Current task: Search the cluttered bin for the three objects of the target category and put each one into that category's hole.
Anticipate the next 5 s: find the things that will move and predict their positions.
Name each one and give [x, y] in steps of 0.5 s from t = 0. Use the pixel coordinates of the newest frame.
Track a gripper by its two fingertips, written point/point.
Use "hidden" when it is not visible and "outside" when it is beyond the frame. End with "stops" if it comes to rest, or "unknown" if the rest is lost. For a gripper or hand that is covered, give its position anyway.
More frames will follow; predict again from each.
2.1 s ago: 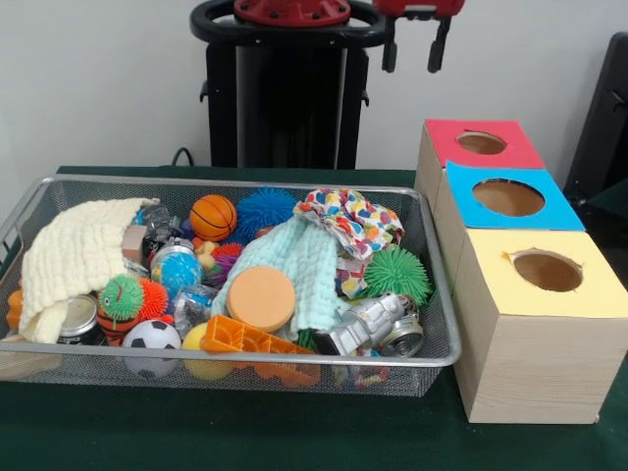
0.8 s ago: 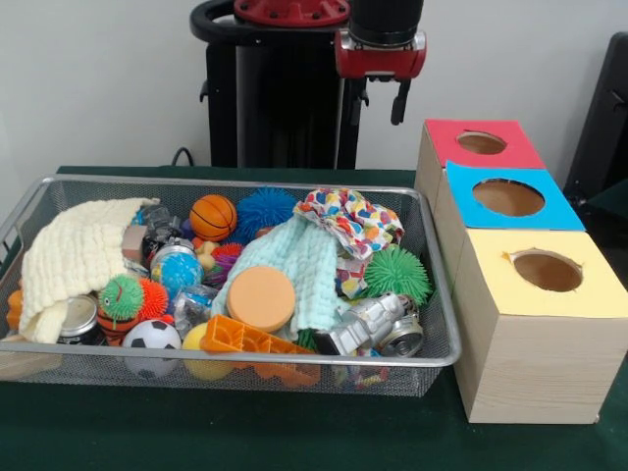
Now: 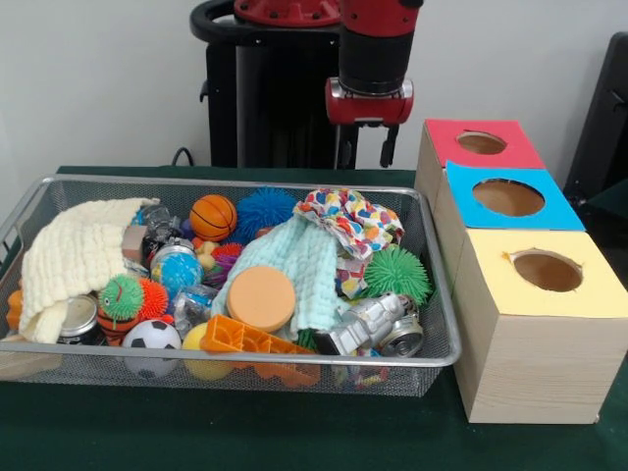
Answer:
crumpled polka-dot paper: [350, 220] [350, 220] [350, 220] [350, 220] [350, 220] [353, 224] [357, 231] [355, 231] [354, 230] [356, 232] [359, 236]
gripper: [378, 166]/[347, 167] [383, 187]/[354, 189] [382, 187]/[353, 189] [380, 187]/[351, 187] [365, 189]/[335, 189] [355, 194]/[323, 193] [356, 193]/[322, 191] [355, 188]/[321, 185] [358, 185]/[323, 182] [362, 186]/[327, 184] [371, 203]/[336, 201]

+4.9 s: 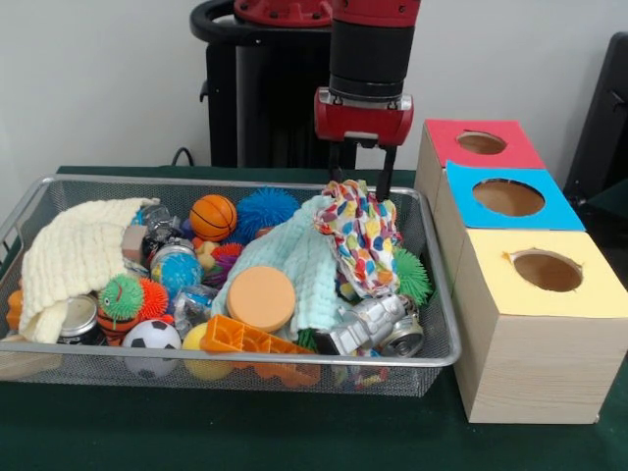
crumpled polka-dot paper: [359, 235] [357, 239] [357, 239] [370, 216] [430, 151] [513, 127] [561, 146] [559, 161] [546, 172] [519, 203] [498, 226]
gripper: [370, 196]/[334, 193] [353, 208]/[353, 208] [353, 208]/[353, 208] [359, 178]/[359, 178] [414, 104]/[414, 104] [493, 80]/[493, 80] [544, 95]/[544, 95] [539, 115]/[539, 115] [530, 121]/[530, 121] [503, 152]/[503, 152] [482, 178]/[482, 178]

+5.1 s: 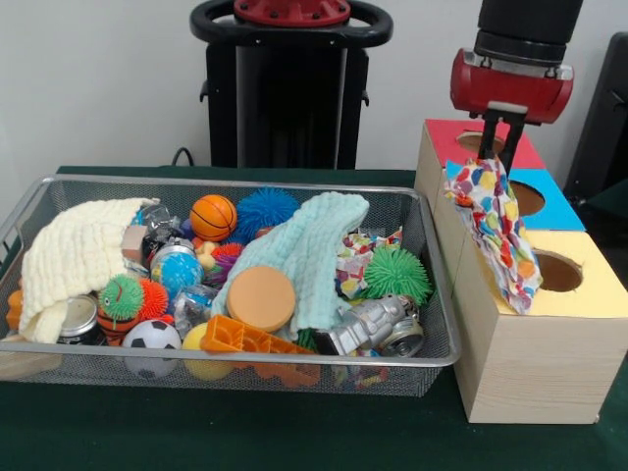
crumpled polka-dot paper: [495, 231] [506, 234] [535, 241] [557, 260] [567, 280] [568, 285] [565, 282] [564, 281] stops
gripper: [481, 180]/[481, 180] [488, 185]/[488, 185] [520, 191]/[520, 191] [535, 215]/[535, 215] [533, 255]/[533, 255] [526, 272]/[526, 272] [528, 257]/[528, 257] [529, 257]/[529, 257] [531, 277]/[531, 277] [532, 282]/[532, 282] [531, 283]/[531, 283]

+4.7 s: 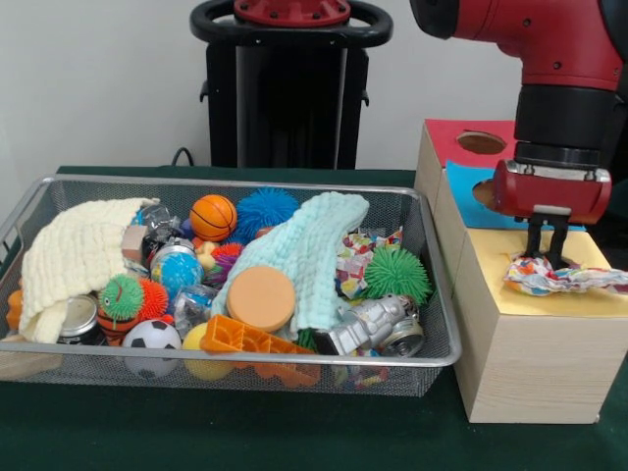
gripper: [531, 282]/[531, 282] [530, 283]/[530, 283] [532, 281]/[532, 281] [533, 278]/[533, 278] [534, 278]/[534, 278] [538, 269]/[538, 269] [540, 262]/[540, 262] [541, 262]/[541, 262] [541, 266]/[541, 266] [540, 273]/[540, 273] [540, 276]/[540, 276]

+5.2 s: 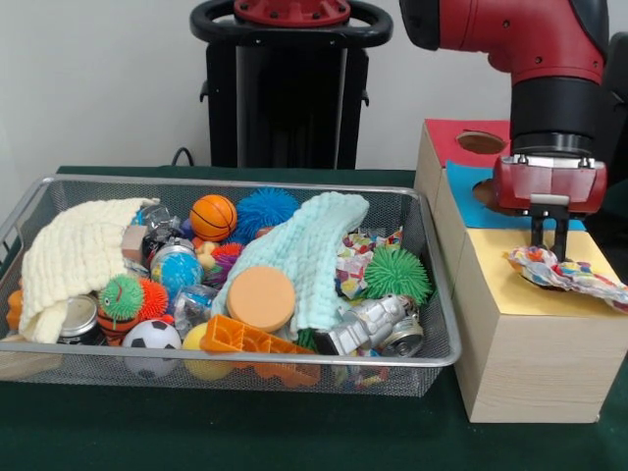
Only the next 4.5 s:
gripper: [539, 276]/[539, 276] [537, 293]/[537, 293] [539, 294]/[539, 294] [539, 294]/[539, 294] [537, 292]/[537, 292] [542, 292]/[534, 292] [541, 291]/[533, 291] [540, 270]/[531, 270] [540, 256]/[531, 256] [540, 253]/[531, 253]

